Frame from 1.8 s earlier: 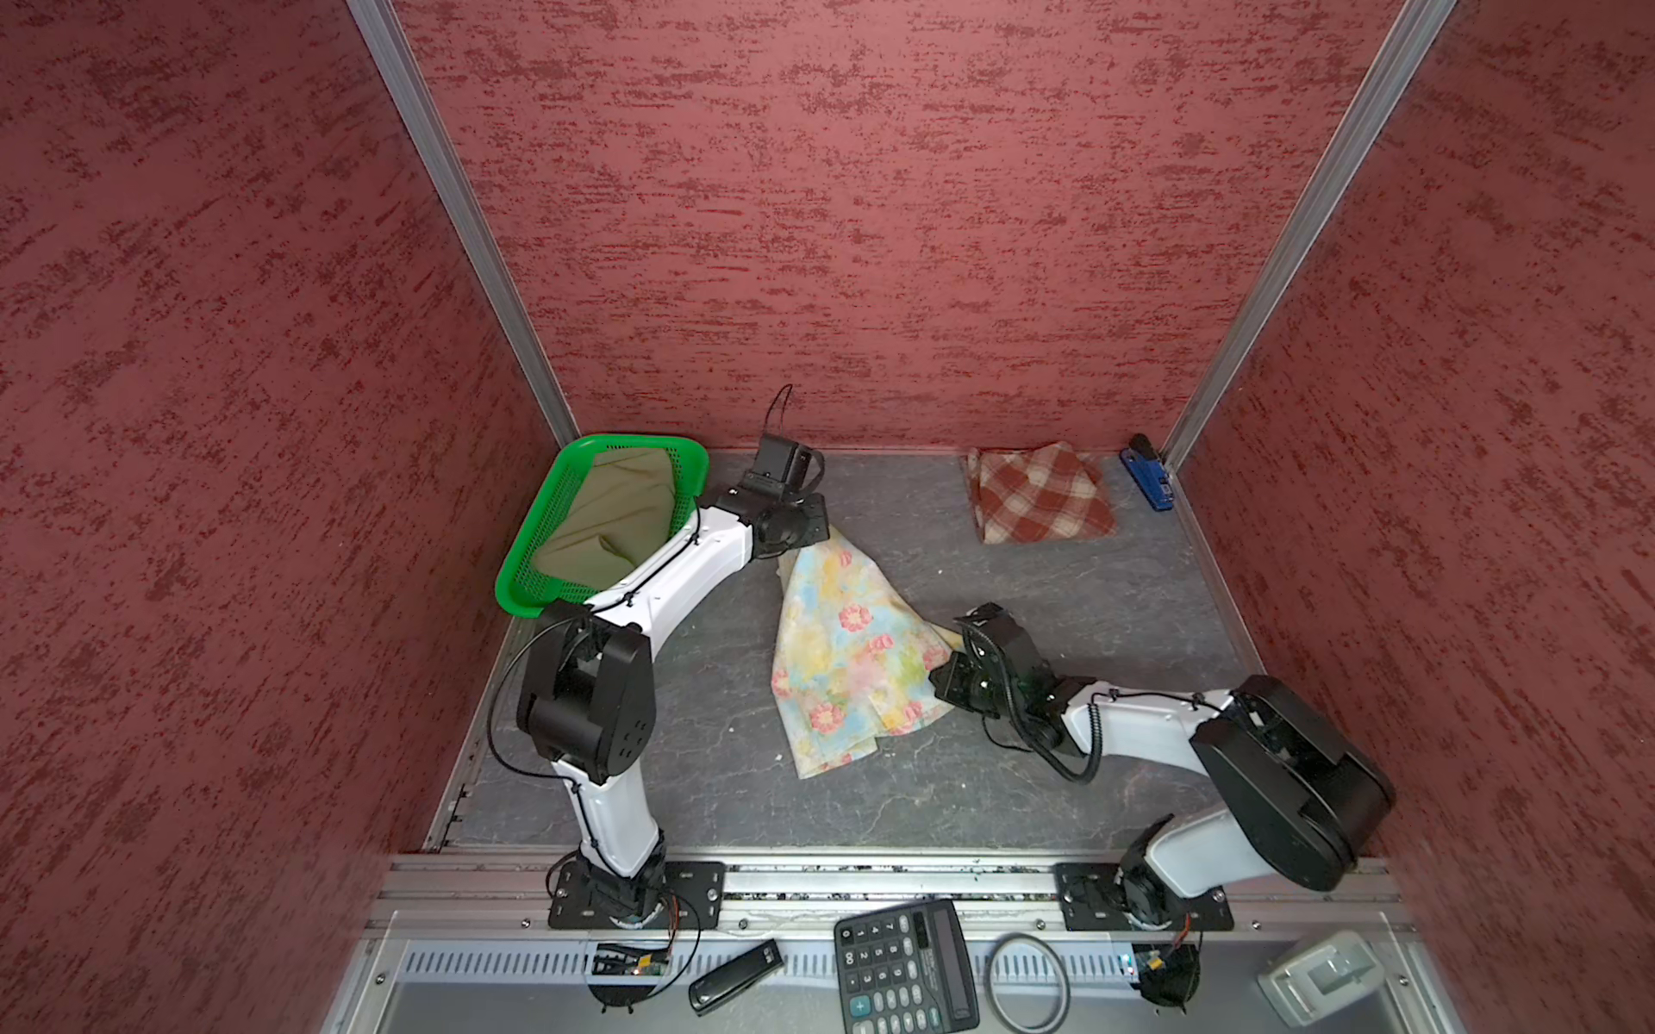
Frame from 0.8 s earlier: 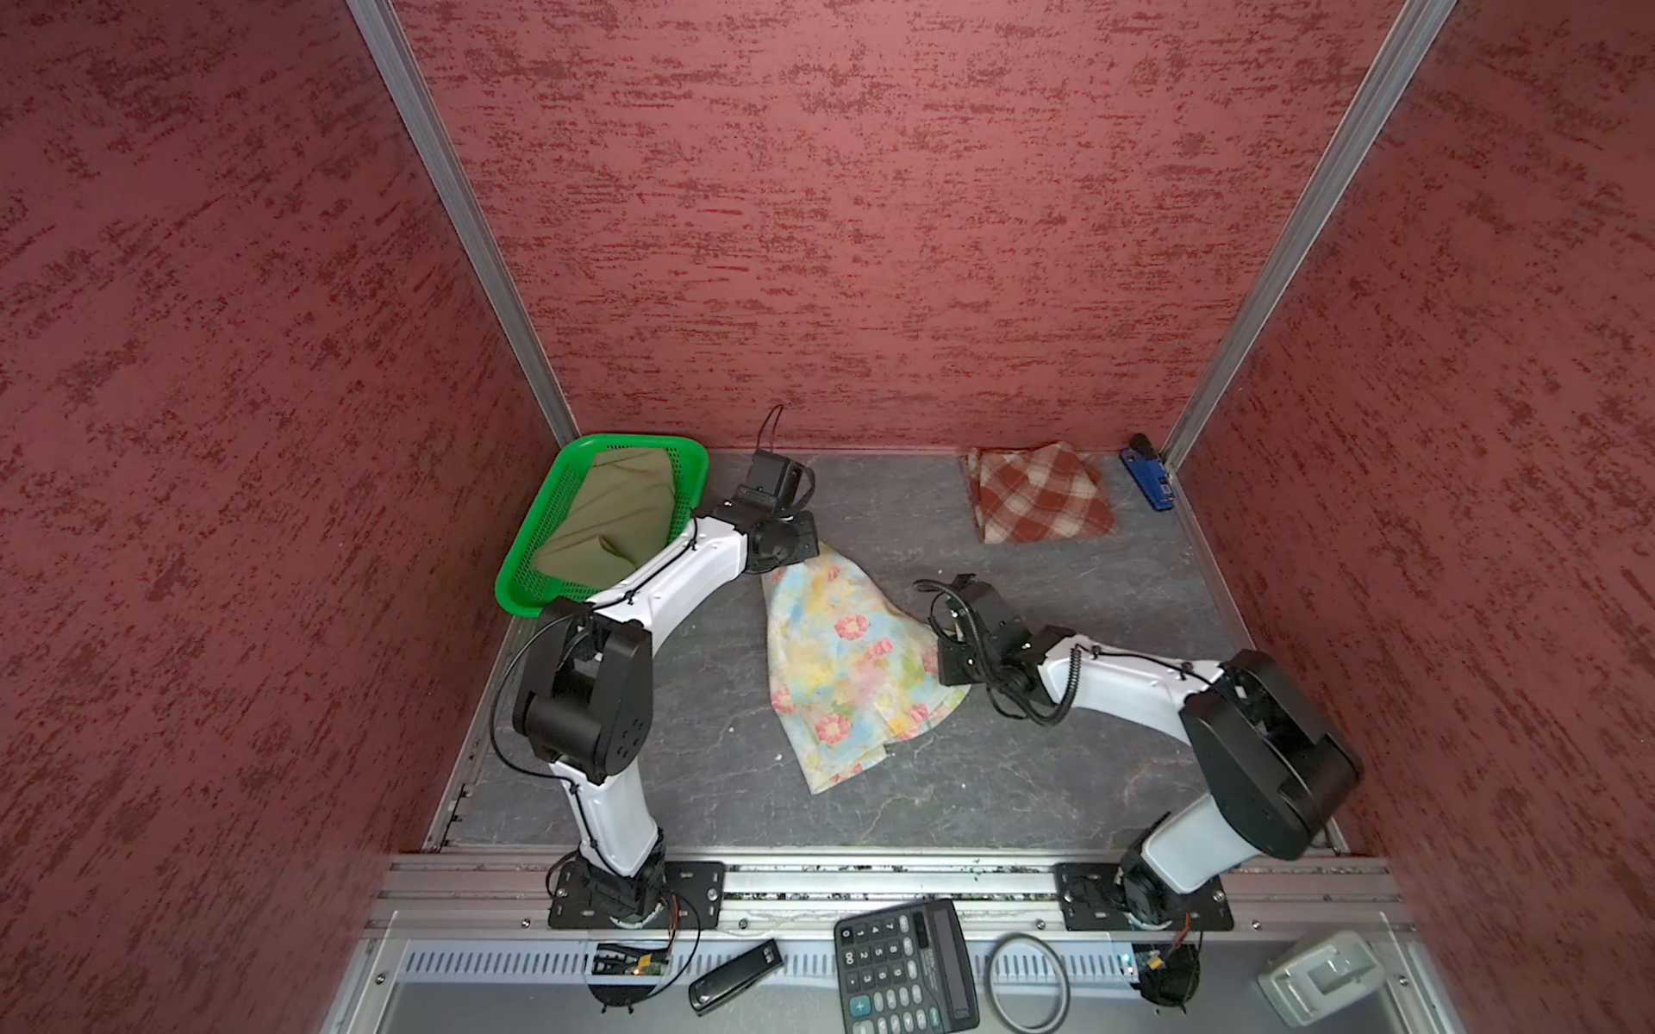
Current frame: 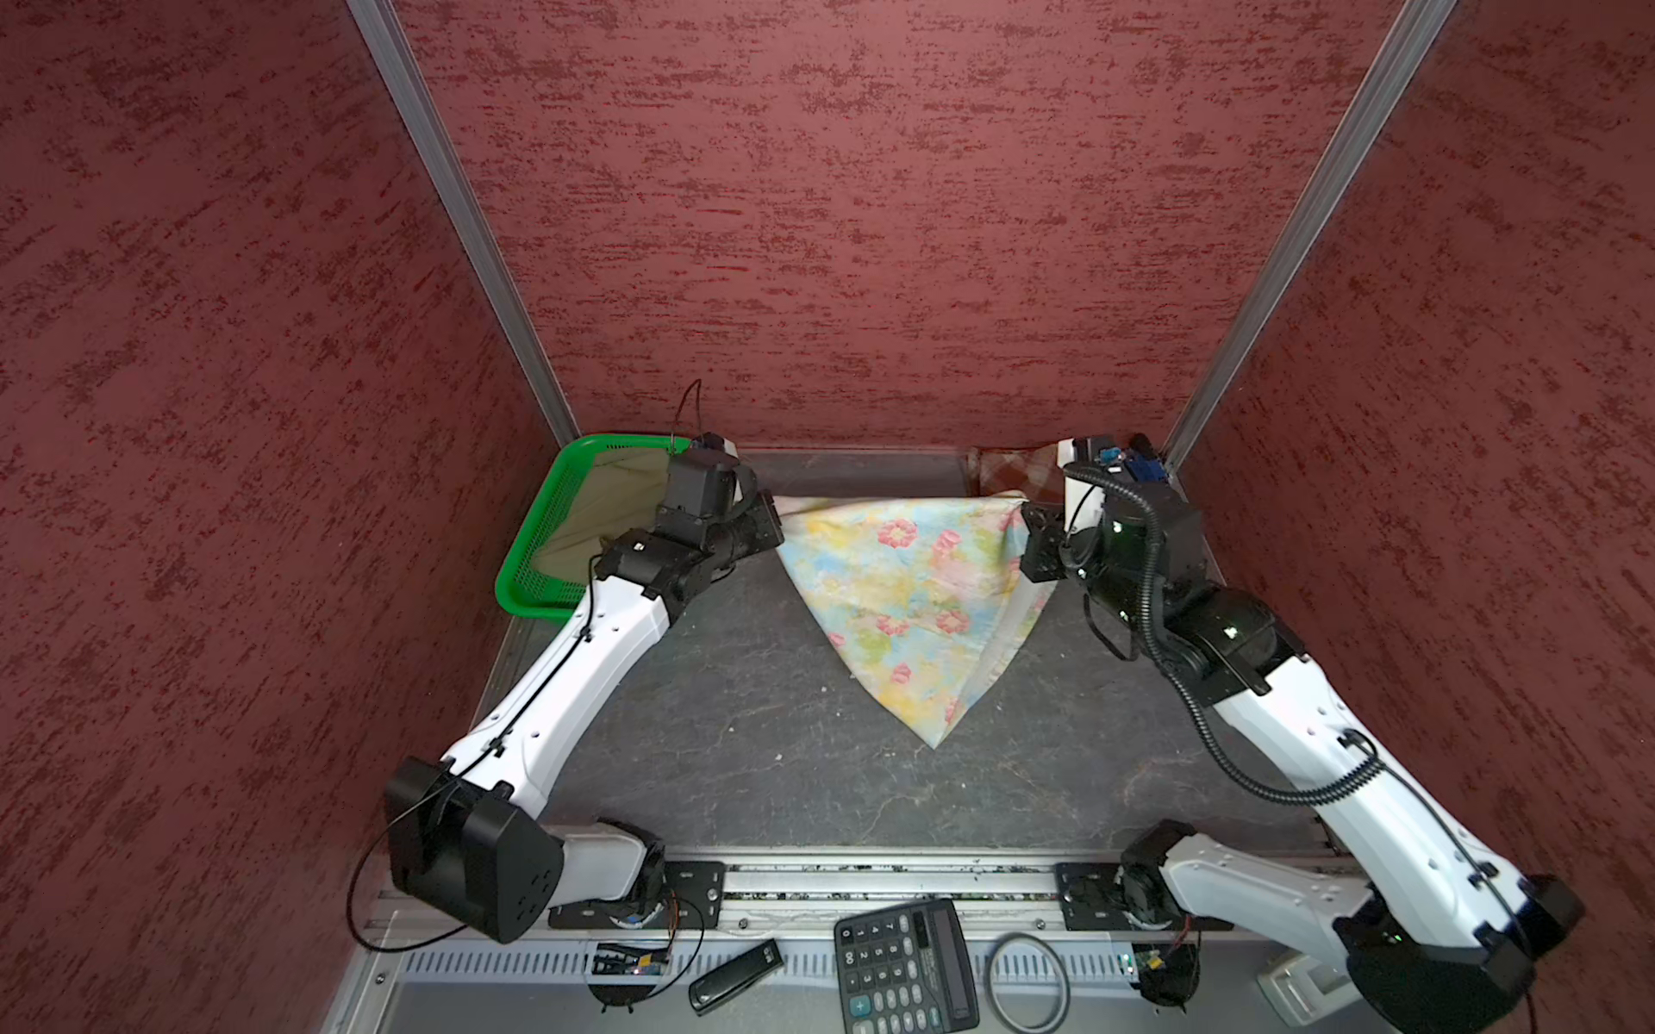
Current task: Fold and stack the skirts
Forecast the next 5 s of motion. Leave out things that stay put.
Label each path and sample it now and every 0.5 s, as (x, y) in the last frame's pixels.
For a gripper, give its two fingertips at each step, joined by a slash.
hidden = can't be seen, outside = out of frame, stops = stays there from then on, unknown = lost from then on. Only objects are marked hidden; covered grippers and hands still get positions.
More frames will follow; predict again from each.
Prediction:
pastel floral skirt: (915, 589) (946, 553) (956, 614) (965, 675) (965, 677) (965, 677) (965, 677) (921, 665) (895, 660) (884, 656) (874, 647)
robot's left gripper: (771, 513)/(772, 512) (775, 483)/(776, 483) (737, 556)/(780, 537) (749, 570)/(796, 551) (840, 573)/(889, 574) (907, 593)/(947, 607) (938, 598)/(940, 598) (826, 576)/(827, 576) (780, 592)/(780, 592) (778, 597)/(780, 597) (764, 616)/(765, 616)
robot's right gripper: (1025, 507)/(1026, 507) (1046, 410)/(1047, 410) (1007, 477)/(1008, 476) (931, 684)/(973, 654) (970, 603)/(1023, 611) (1022, 593)/(1071, 613) (1020, 605)/(1069, 622) (982, 634)/(1031, 646) (971, 629)/(1021, 640) (965, 641)/(1014, 652) (912, 577)/(958, 584)

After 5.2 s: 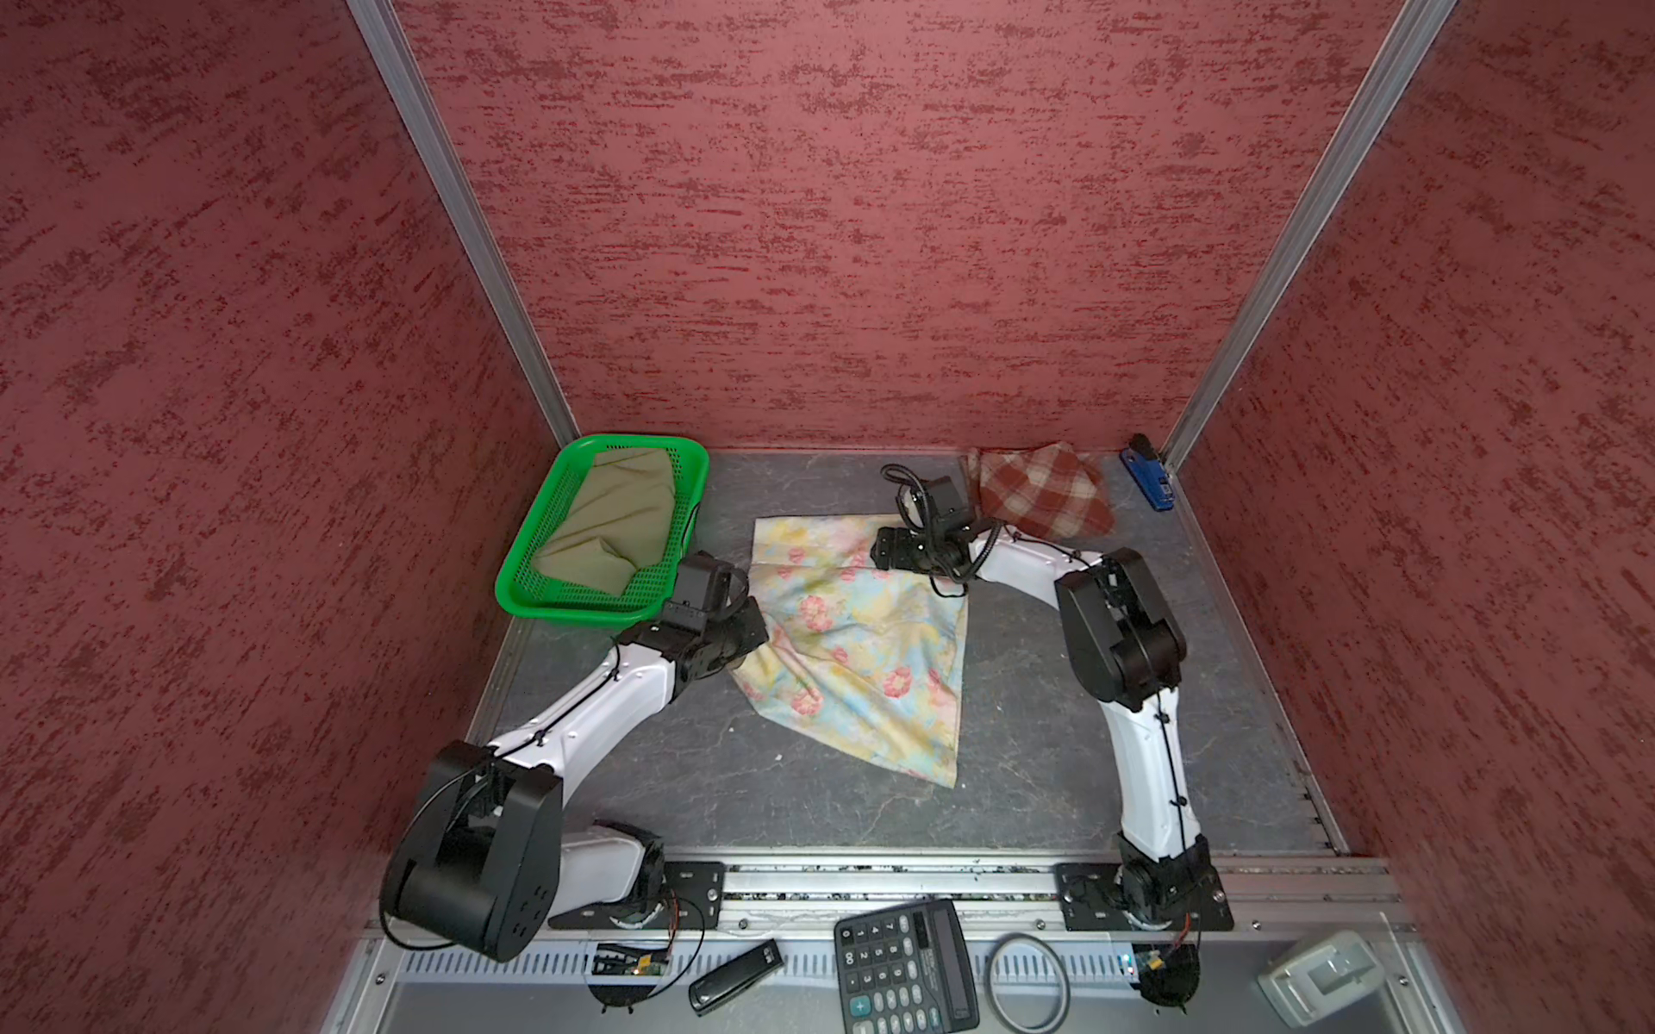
pastel floral skirt: (864, 638) (860, 632) (856, 626) (856, 626) (854, 623) (845, 609) (841, 586) (853, 523) (881, 464) (896, 480) (894, 542)
robot's left gripper: (758, 626)/(759, 626) (783, 638)/(784, 638) (762, 669)/(782, 659) (765, 674)/(766, 674) (762, 677)/(763, 677) (763, 667)/(763, 666) (734, 583)/(735, 583) (718, 430)/(719, 430) (724, 366)/(727, 364) (783, 669)/(824, 660) (769, 646)/(816, 634)
robot's right gripper: (875, 554)/(918, 560) (881, 521)/(925, 527) (958, 637)/(1004, 650) (947, 690)/(985, 704) (947, 724)/(970, 734) (949, 711)/(950, 712) (990, 535)/(991, 535) (1039, 365)/(1040, 365) (1023, 314)/(1023, 314) (1010, 631)/(1048, 649) (1007, 608)/(1051, 626)

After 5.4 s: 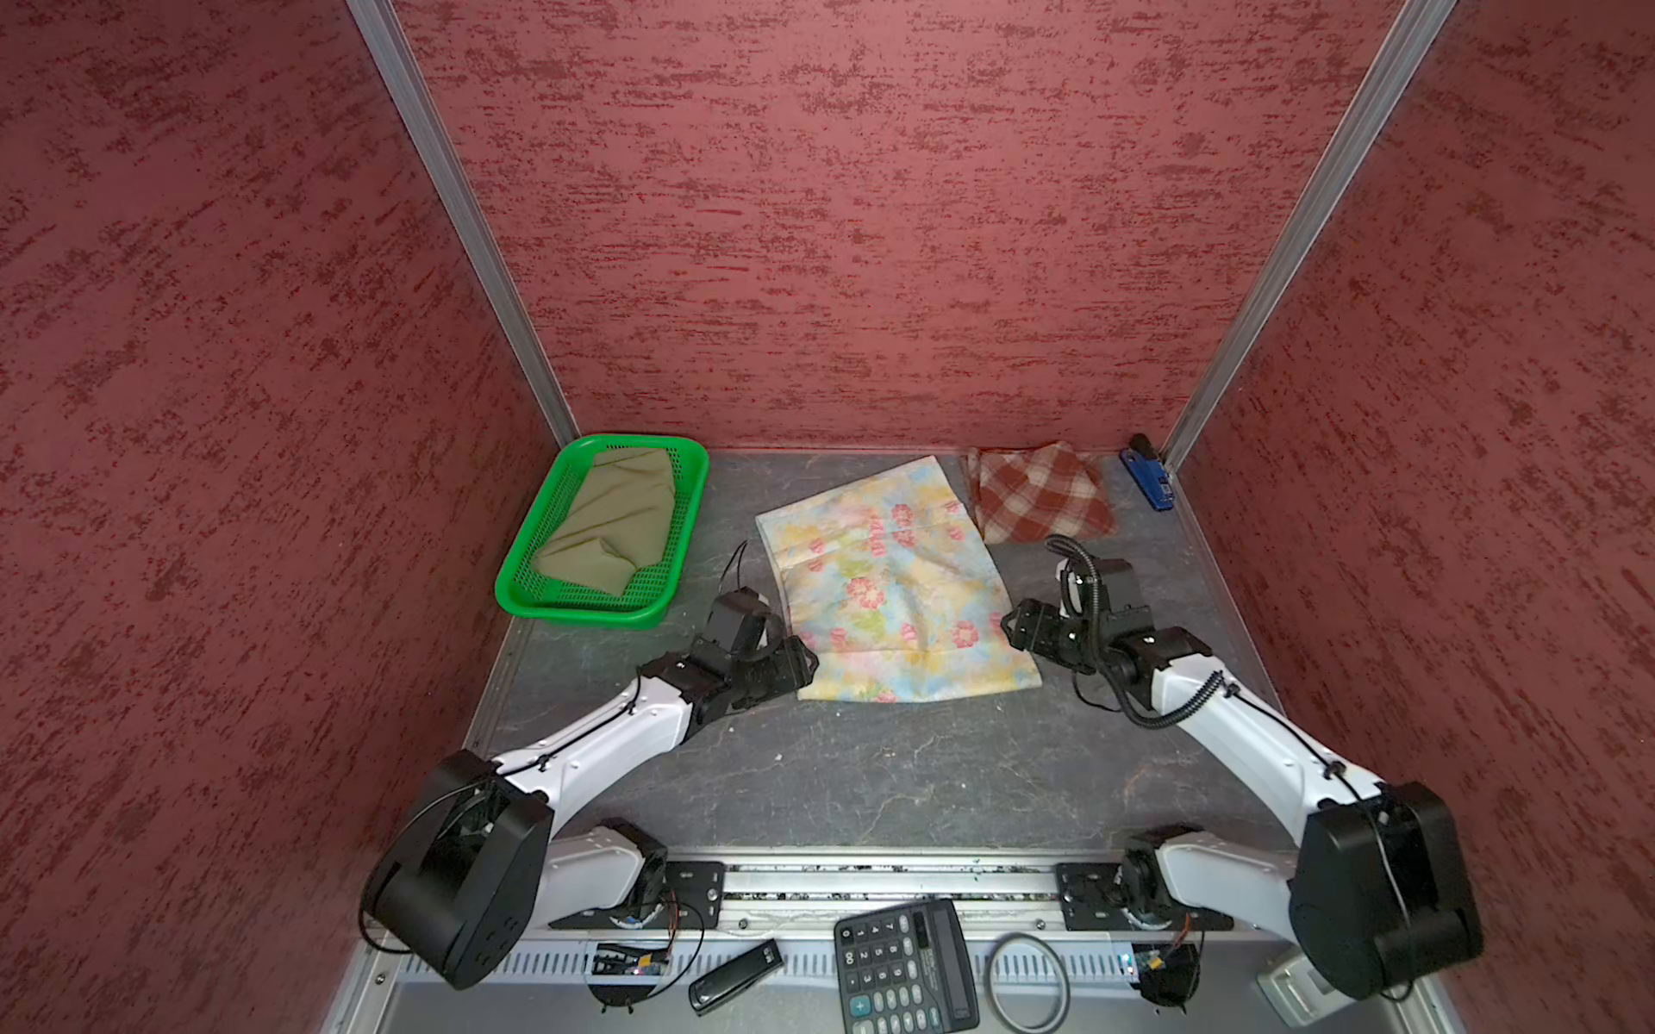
robot's left gripper: (782, 675)/(817, 661) (794, 708)/(816, 695) (769, 705)/(791, 698) (755, 705)/(787, 689) (776, 714)/(804, 693) (794, 695)/(796, 693) (769, 688)/(780, 683) (747, 710)/(779, 694) (773, 703)/(793, 687) (785, 697)/(785, 696) (785, 721)/(786, 720)
robot's right gripper: (1003, 623)/(1046, 639) (985, 636)/(1027, 649) (985, 638)/(1028, 649) (989, 659)/(1030, 671) (992, 685)/(1026, 701) (998, 685)/(1026, 704) (1006, 679)/(1021, 689) (1007, 682)/(1032, 697) (999, 695)/(1027, 714) (1007, 704)/(1008, 705) (1026, 693)/(1027, 693)

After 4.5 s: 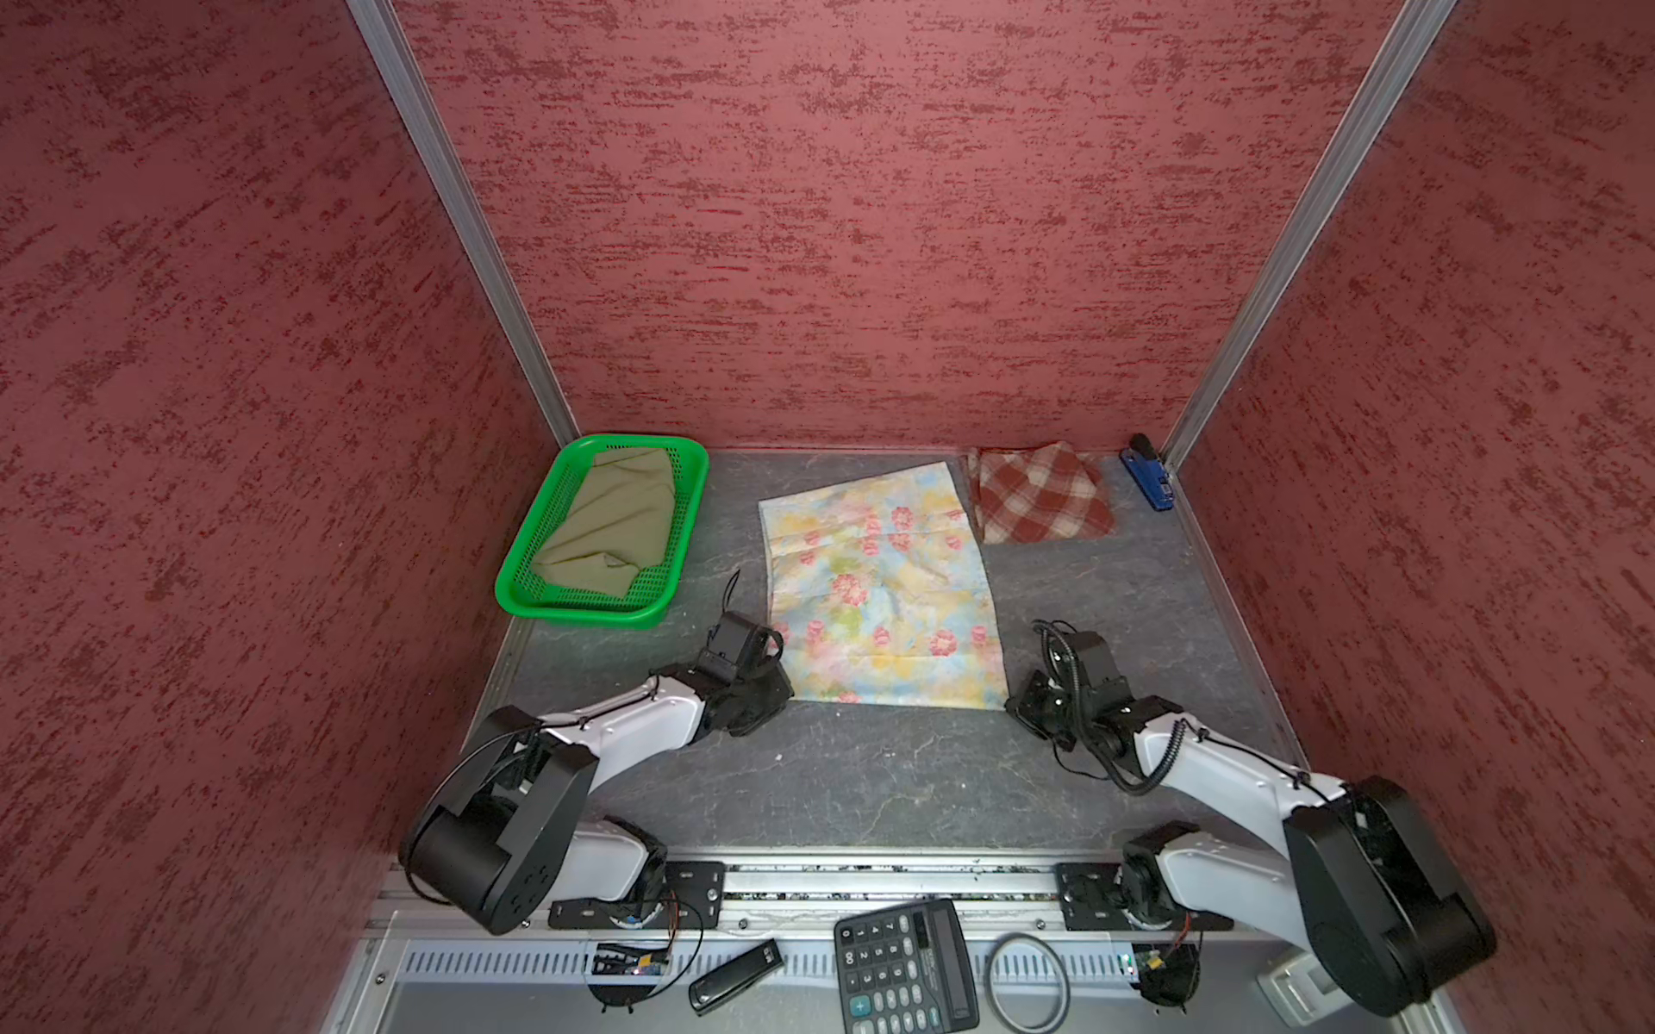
pastel floral skirt: (882, 592) (879, 605) (884, 633) (879, 600) (883, 587) (888, 575) (889, 585) (886, 588) (881, 575) (875, 554) (874, 553)
robot's left gripper: (785, 697)/(785, 696) (785, 721)/(786, 720) (794, 760)/(795, 759) (774, 666)/(775, 666) (770, 555)/(771, 554) (771, 539)/(772, 539) (808, 682)/(809, 682) (794, 645)/(795, 644) (773, 582)/(773, 582) (754, 558)/(779, 544) (775, 539)/(828, 524)
robot's right gripper: (1007, 704)/(1008, 705) (1026, 693)/(1027, 693) (1050, 695)/(1051, 695) (1029, 594)/(1030, 595) (1003, 471)/(1004, 471) (1015, 465)/(1016, 465) (1046, 598)/(1047, 598) (1028, 570)/(1029, 571) (957, 481)/(958, 481) (920, 457)/(945, 466) (942, 477)/(986, 491)

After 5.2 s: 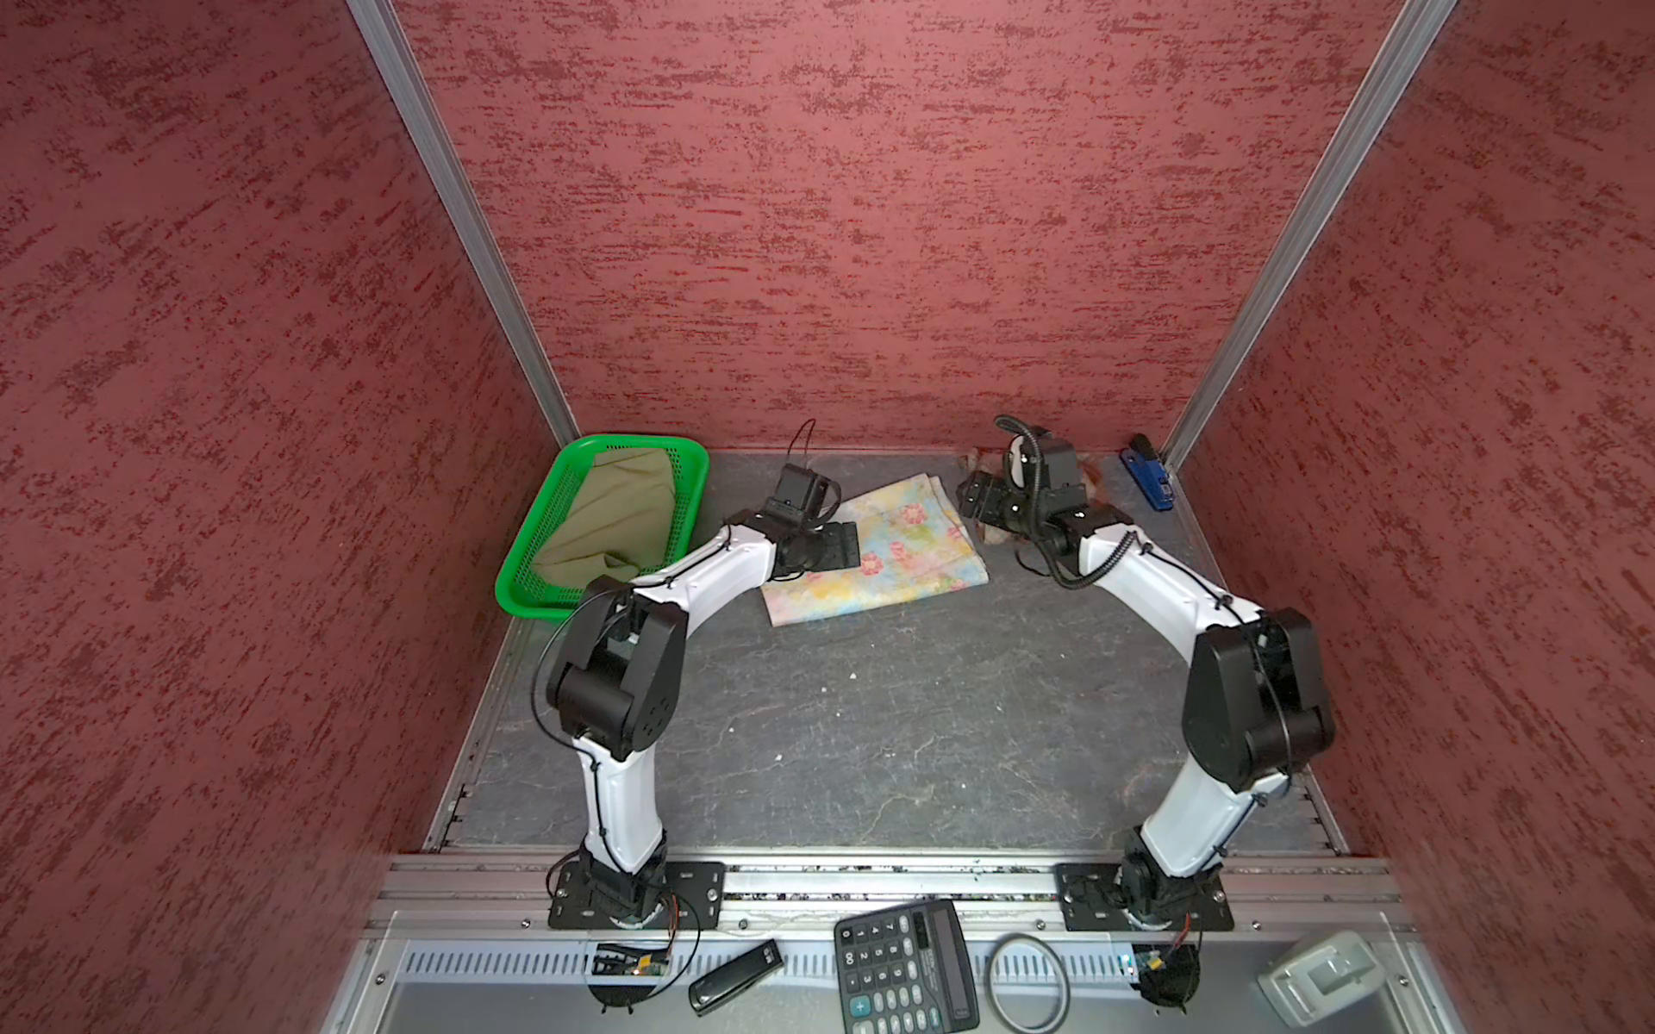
pastel floral skirt: (874, 553) (875, 557) (886, 608) (872, 649) (857, 655) stops
robot's left gripper: (804, 554)/(855, 547) (853, 573)/(898, 574) (876, 633)/(914, 642) (844, 683)/(889, 696) (810, 638)/(860, 634) (789, 637)/(842, 627) (748, 632)/(801, 611) (693, 678)/(741, 643) (699, 690)/(735, 647) (711, 681)/(737, 641) (717, 669)/(735, 643)
robot's right gripper: (962, 488)/(1007, 504) (1012, 490)/(1059, 512) (1023, 496)/(1072, 517) (979, 575)/(1030, 586) (939, 621)/(988, 622) (968, 668)/(1008, 673) (947, 606)/(985, 610) (901, 571)/(930, 571) (901, 556)/(926, 555) (896, 555)/(897, 555) (899, 541)/(900, 541)

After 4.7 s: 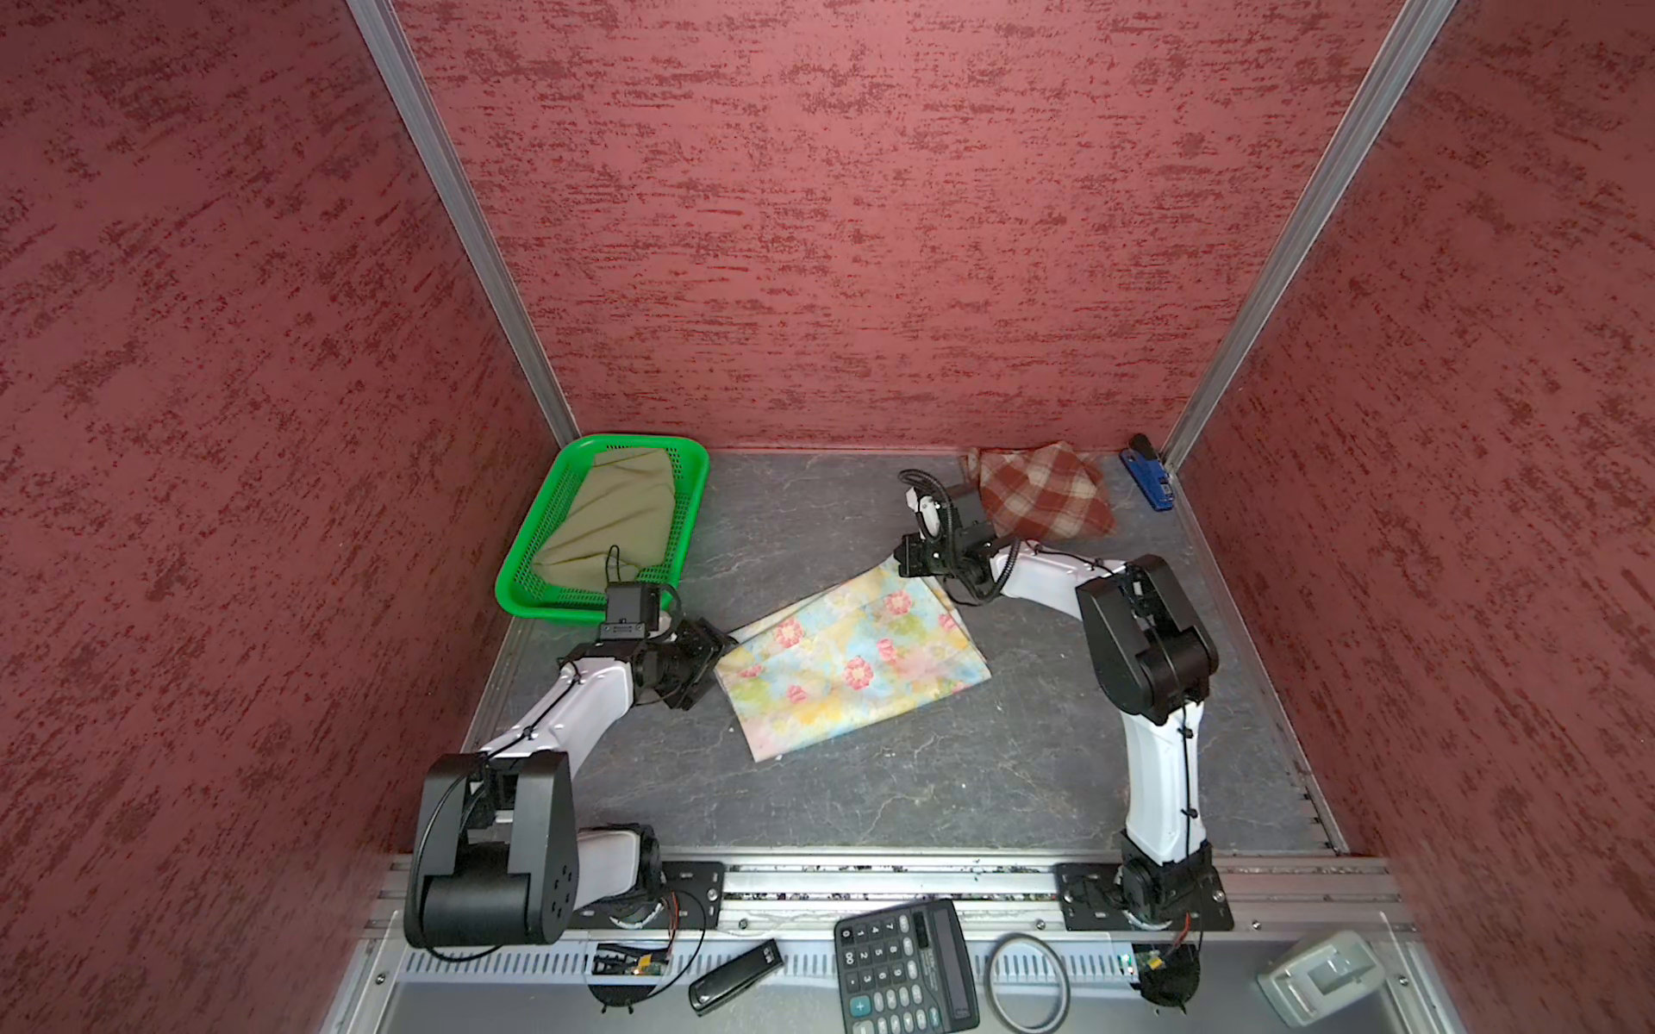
pastel floral skirt: (856, 659) (859, 646) (869, 636) stops
robot's left gripper: (714, 679)/(737, 643) (721, 660)/(731, 646) (739, 634)/(740, 634) (747, 610)/(747, 609) (737, 617)/(737, 616) (706, 625)/(744, 595) (770, 641)/(815, 629) (769, 671)/(810, 656) (757, 665)/(803, 645) (721, 679)/(763, 651) (725, 671)/(764, 648)
robot's right gripper: (895, 553)/(896, 553) (903, 529)/(904, 529) (920, 524)/(921, 524) (944, 516)/(945, 516) (937, 532)/(938, 532) (918, 496)/(956, 501) (936, 554)/(974, 562) (917, 600)/(956, 606) (919, 592)/(959, 597) (937, 571)/(978, 573) (942, 582)/(980, 582)

